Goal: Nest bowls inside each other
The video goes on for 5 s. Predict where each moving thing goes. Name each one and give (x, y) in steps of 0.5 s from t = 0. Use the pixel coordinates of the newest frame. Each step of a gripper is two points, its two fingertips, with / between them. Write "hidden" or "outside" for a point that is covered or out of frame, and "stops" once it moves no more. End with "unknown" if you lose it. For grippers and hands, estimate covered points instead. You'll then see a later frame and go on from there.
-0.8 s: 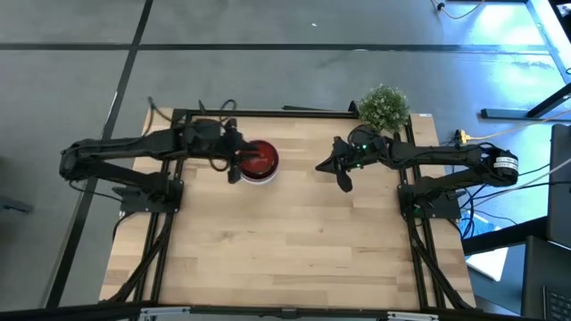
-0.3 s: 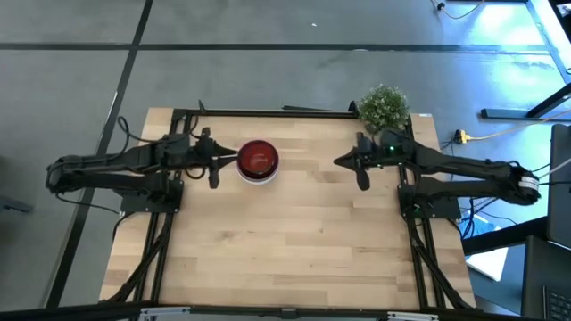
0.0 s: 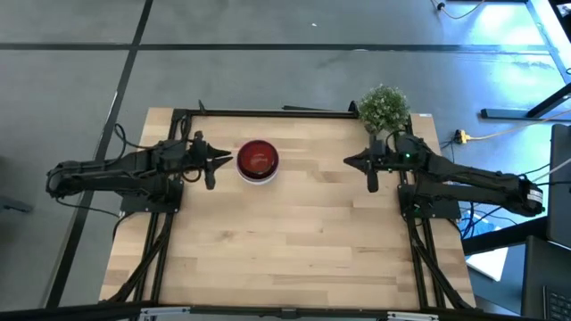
robot's right gripper: (343, 162)/(343, 161) (349, 165)/(349, 164) (352, 166)/(352, 165) (352, 166)/(352, 165) (352, 167)/(352, 166) stops

